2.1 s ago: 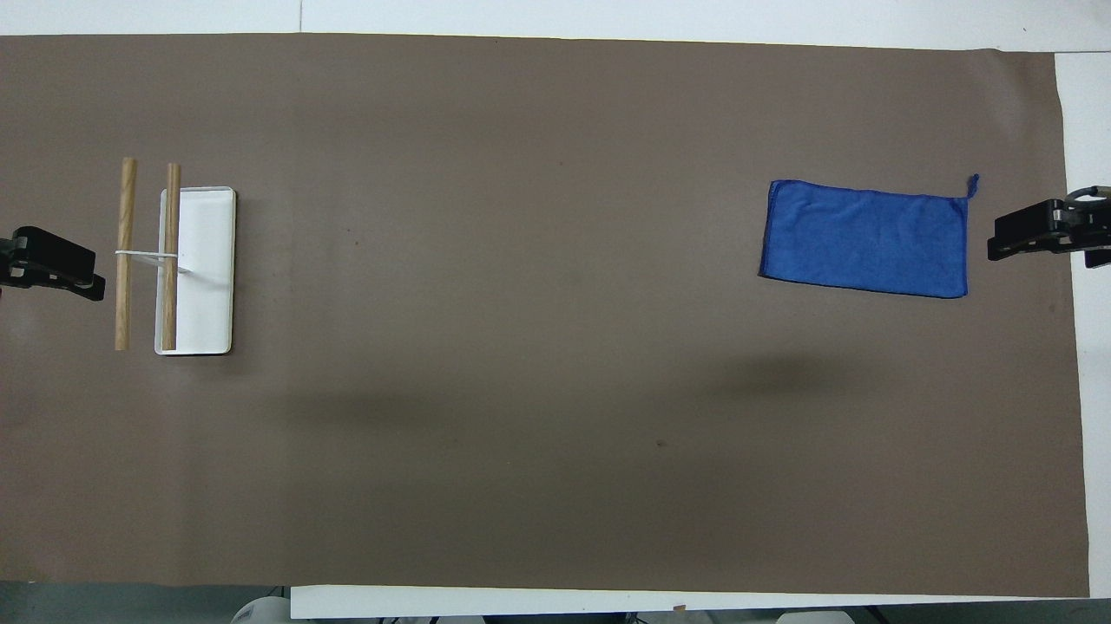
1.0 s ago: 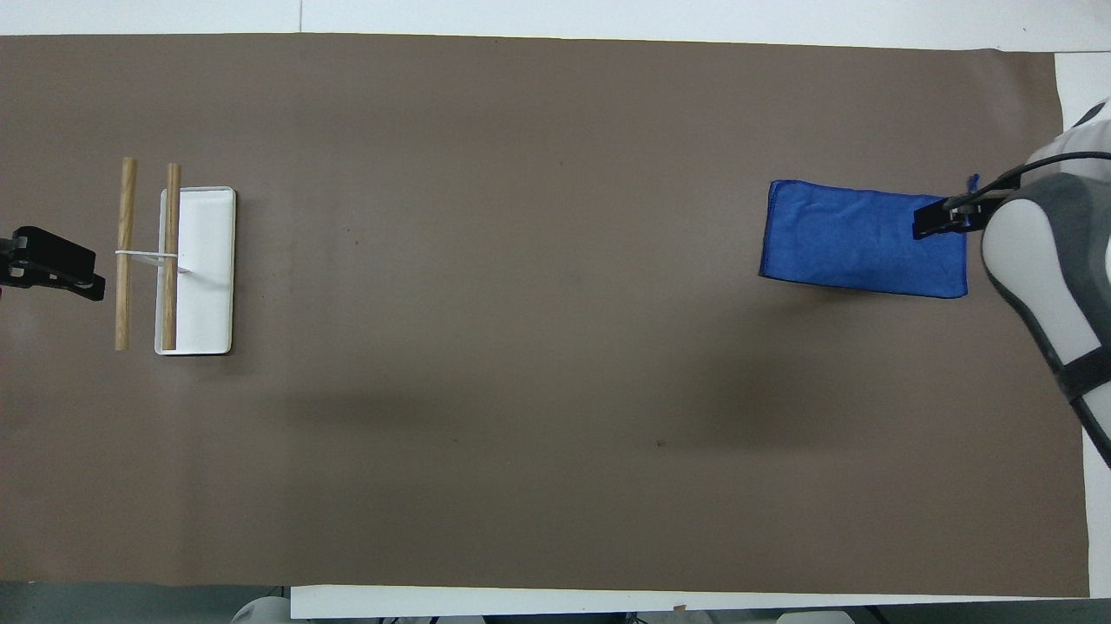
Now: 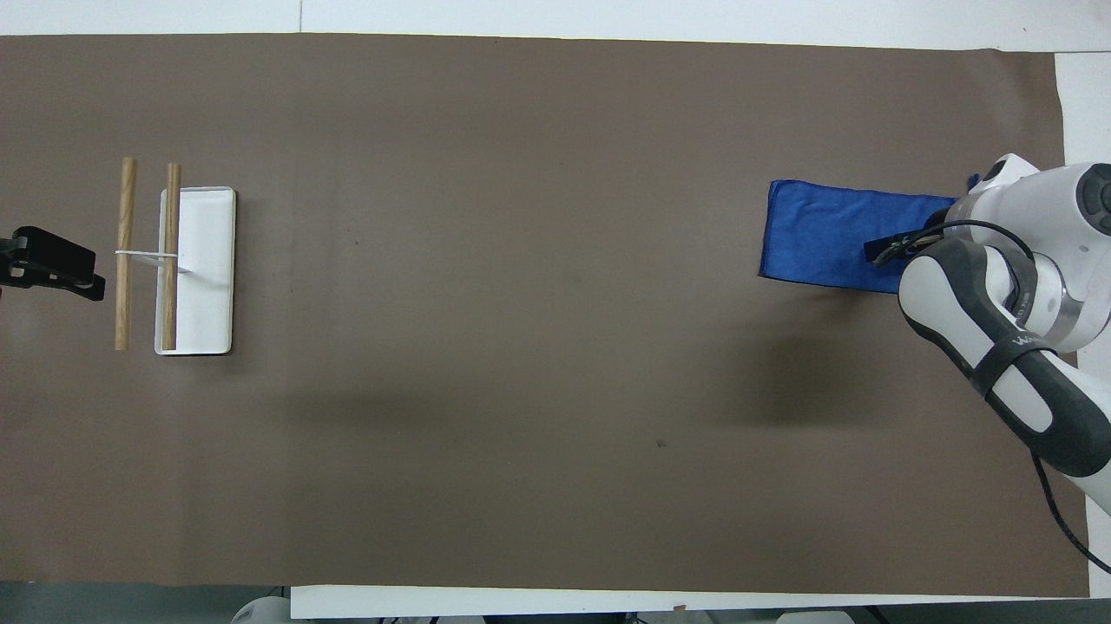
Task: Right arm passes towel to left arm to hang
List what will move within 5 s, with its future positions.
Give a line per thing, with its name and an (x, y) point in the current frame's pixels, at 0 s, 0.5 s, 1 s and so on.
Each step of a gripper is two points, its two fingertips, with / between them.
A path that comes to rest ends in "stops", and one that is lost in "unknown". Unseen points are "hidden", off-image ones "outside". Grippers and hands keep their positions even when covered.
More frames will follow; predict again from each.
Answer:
blue towel: (864, 239) (864, 240) (844, 244) (754, 258) (569, 261) (395, 248) (315, 245) stops
robot's left gripper: (91, 289)/outside (91, 289)/outside (91, 289)/outside (91, 289)/outside (91, 289)/outside (107, 271)/(11, 301) (130, 189)/(109, 276) (180, 211)/(182, 297) (240, 203)/(259, 287) (280, 203)/(297, 280) (299, 230)/(301, 238)
robot's right gripper: (924, 244)/(867, 253) (907, 244)/(874, 249) (885, 253)/(882, 253) (784, 257)/(781, 256) (581, 242)/(579, 240) (410, 218)/(408, 214) (340, 221)/(338, 217) stops

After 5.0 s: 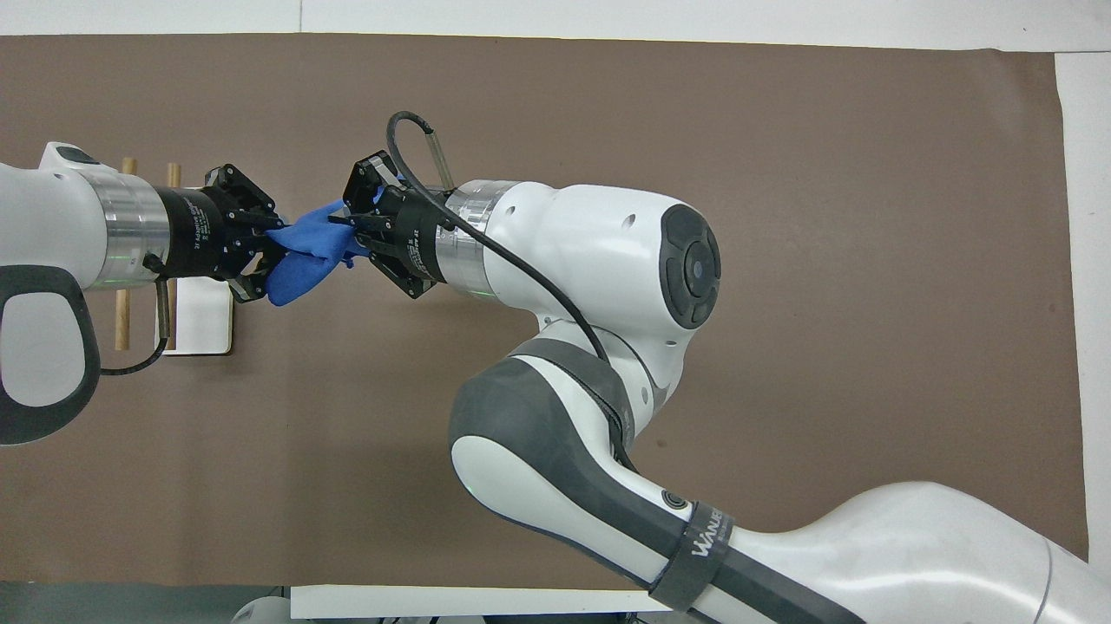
blue towel: (312, 250) (313, 249) (321, 247) (301, 241) (235, 229) (174, 219) (128, 206) (115, 219) (141, 235) (155, 237) (170, 237)
robot's left gripper: (299, 231)/(301, 237) (299, 231)/(300, 233) (299, 231)/(299, 233) (287, 217)/(287, 219) (191, 199)/(191, 201) (97, 186)/(97, 188) (29, 168)/(29, 170) (3, 188)/(2, 190) (48, 226)/(48, 227) (41, 204)/(30, 250) outside
robot's right gripper: (338, 222)/(336, 218) (338, 222)/(336, 218) (365, 236)/(334, 180) (555, 246)/(487, 211) (863, 200)/(796, 181) (1068, 220)/(983, 205) (1105, 226)/(1013, 217) outside/(1021, 221) outside/(1030, 220) outside/(1027, 221) outside/(1024, 226)

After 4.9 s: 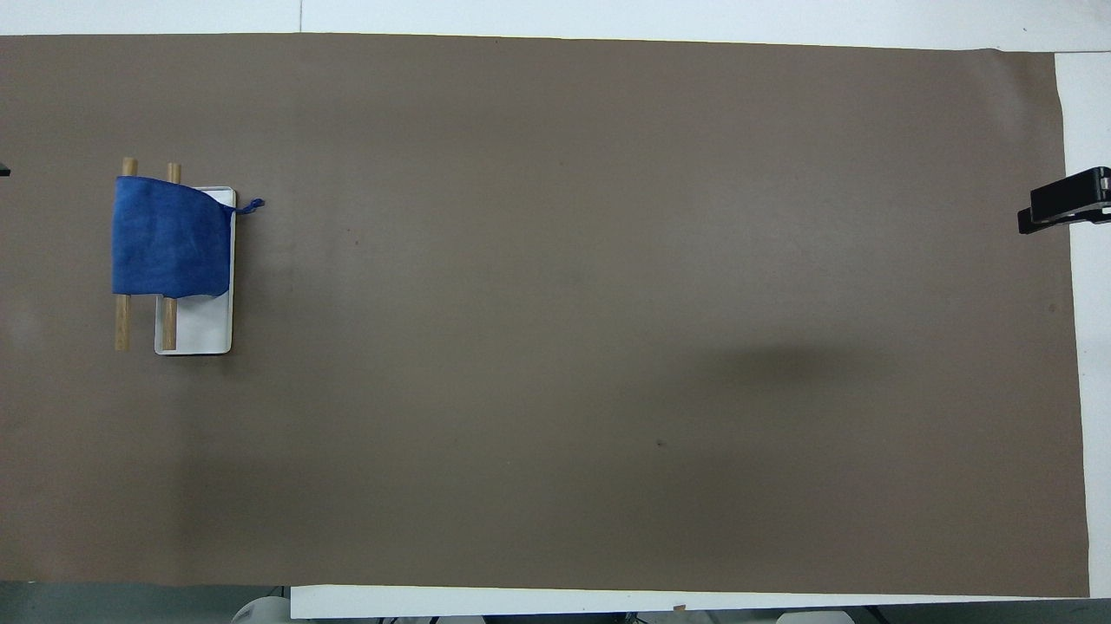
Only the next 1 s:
robot's left gripper: outside (68, 197)/outside (118, 255)/(28, 277)

